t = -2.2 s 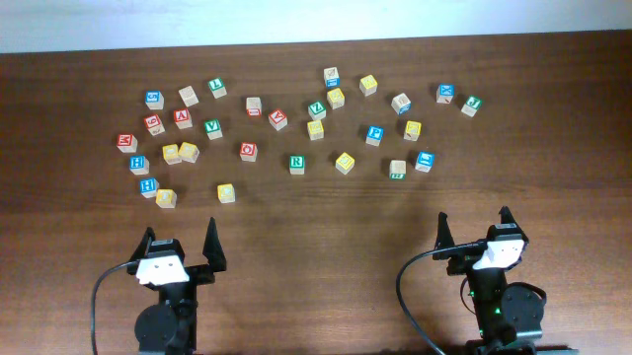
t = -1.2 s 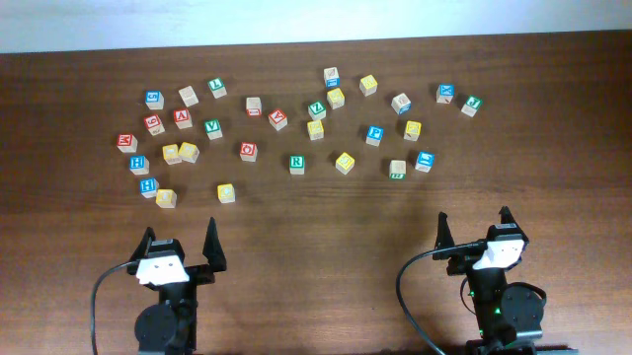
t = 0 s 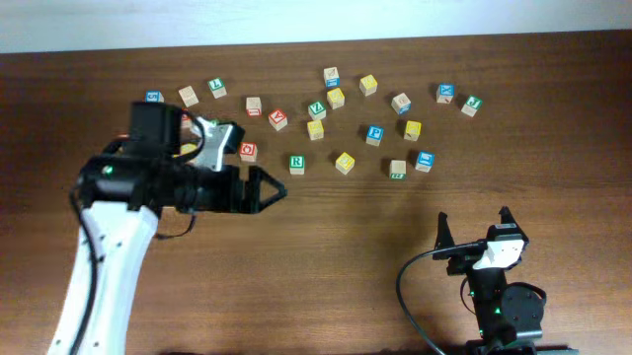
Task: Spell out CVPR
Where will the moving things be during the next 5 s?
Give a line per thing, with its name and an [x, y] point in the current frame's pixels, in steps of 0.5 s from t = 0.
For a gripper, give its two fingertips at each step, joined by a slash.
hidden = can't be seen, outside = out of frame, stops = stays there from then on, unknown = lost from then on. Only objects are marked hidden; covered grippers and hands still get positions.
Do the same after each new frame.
yellow letter C block: hidden [226, 193] [226, 193] [226, 193] [226, 193] [227, 194] [230, 196] [255, 211] [298, 235] [297, 235] [289, 227]
robot's left gripper: [239, 190]/[279, 191] [206, 185]/[259, 178] [170, 161]/[225, 151] [179, 185]/[220, 168] [202, 196]/[246, 187] [213, 192]/[243, 185] [220, 199]/[232, 196] [279, 219]/[287, 218] [288, 231]/[302, 231] [289, 244]/[303, 243] [275, 227]/[283, 226]

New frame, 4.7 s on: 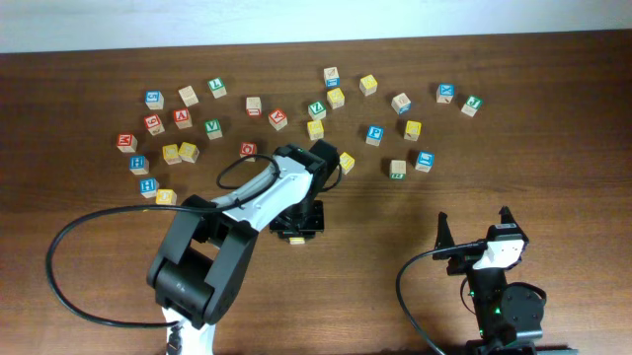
yellow letter C block: [297, 235] [282, 220] [276, 214] stops
green letter V block: [213, 129] [213, 129] [213, 129] [213, 129] [213, 129] [213, 129] [213, 129] [213, 129] [213, 129] [265, 163] [311, 208]
robot's left gripper: [291, 241]/[302, 240] [272, 215]/[281, 215] [267, 219]/[283, 219] [223, 158]/[244, 150] [209, 145]/[254, 130] [210, 132]/[252, 123] [202, 126]/[228, 117] [204, 133]/[222, 127] [209, 131]/[217, 128] [260, 159]/[268, 155] [307, 207]/[316, 207]

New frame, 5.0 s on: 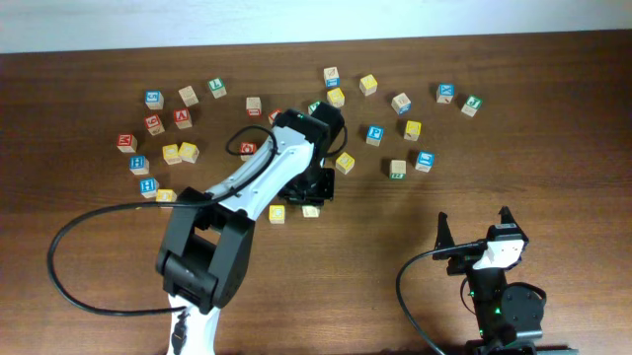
robot's left gripper: [307, 207]/[316, 207] [293, 212]/[306, 212] [293, 192]/[313, 193] [129, 165]/[174, 137] [125, 205]/[169, 178] stops
robot's right gripper: [443, 214]/[494, 211] [443, 214]/[494, 211] [443, 214]/[494, 211] [443, 214]/[494, 211] [406, 235]/[450, 208] [419, 327]/[469, 256] [393, 167]/[427, 121] [341, 161]/[376, 148] [302, 170]/[342, 165] [371, 149]/[416, 158] [367, 118]/[404, 124]

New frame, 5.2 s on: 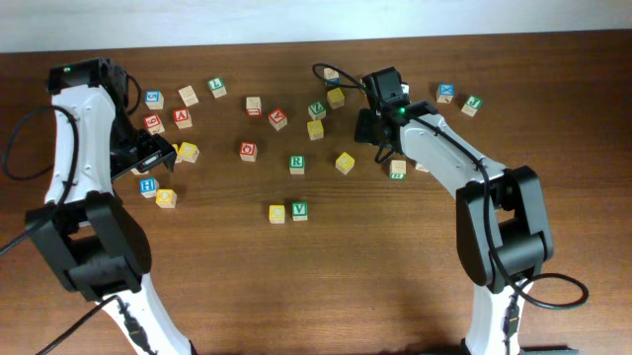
blue letter P block: hidden hidden [376, 144] [368, 160] [346, 186] [327, 209] stops
robot's right gripper: [364, 129]/[390, 133] [361, 131]/[383, 136] [370, 139]/[380, 141] [337, 202]/[347, 202] [322, 207]/[332, 206] [316, 205]/[330, 205] [343, 148]/[381, 155] [291, 163]/[334, 156] [276, 156]/[316, 145] [276, 158]/[316, 145] [277, 162]/[314, 152]

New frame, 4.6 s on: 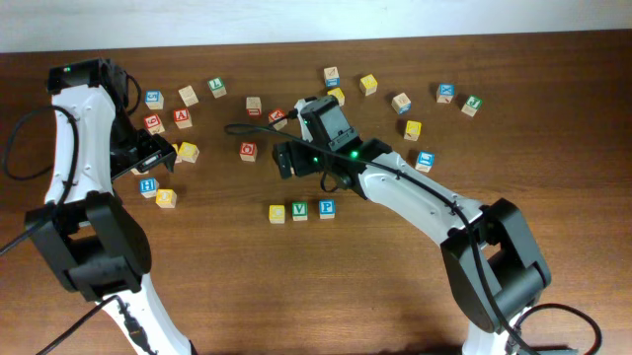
robot's right gripper: [275, 156]/[314, 143] [282, 169]/[320, 160] [280, 151]/[312, 146] [288, 159]/[310, 157] [296, 161]/[306, 160] [294, 160]/[316, 156] [300, 170]/[316, 167] [314, 167]/[321, 166] [356, 200]/[364, 199] [345, 208]/[357, 207] [342, 212]/[356, 211]

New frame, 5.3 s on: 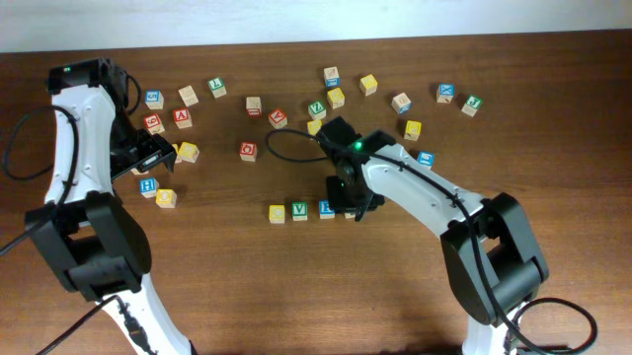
yellow letter C block: [276, 214] [276, 214] [276, 214] [276, 214] [276, 214] [276, 214] [280, 214] [287, 213] [293, 213] stops
green letter R block: [352, 208] [352, 208] [352, 208] [352, 208] [352, 208] [352, 208] [349, 208] [344, 209] [341, 209] stops
robot's left gripper: [126, 203]/[169, 175] [126, 203]/[169, 175] [160, 191]/[197, 163] [168, 206]/[177, 202] [223, 198]/[223, 198] [251, 216]/[251, 216] [262, 213]/[262, 213] [269, 217]/[269, 217] [283, 215]/[283, 215] [287, 213]/[287, 213] [274, 212]/[274, 212]
robot's right gripper: [342, 207]/[356, 206] [468, 175]/[482, 179] [485, 173]/[523, 187] [438, 181]/[461, 187] [404, 201]/[404, 201] [374, 205]/[374, 205] [364, 208]/[364, 208] [361, 207]/[361, 207] [352, 210]/[353, 210] stops

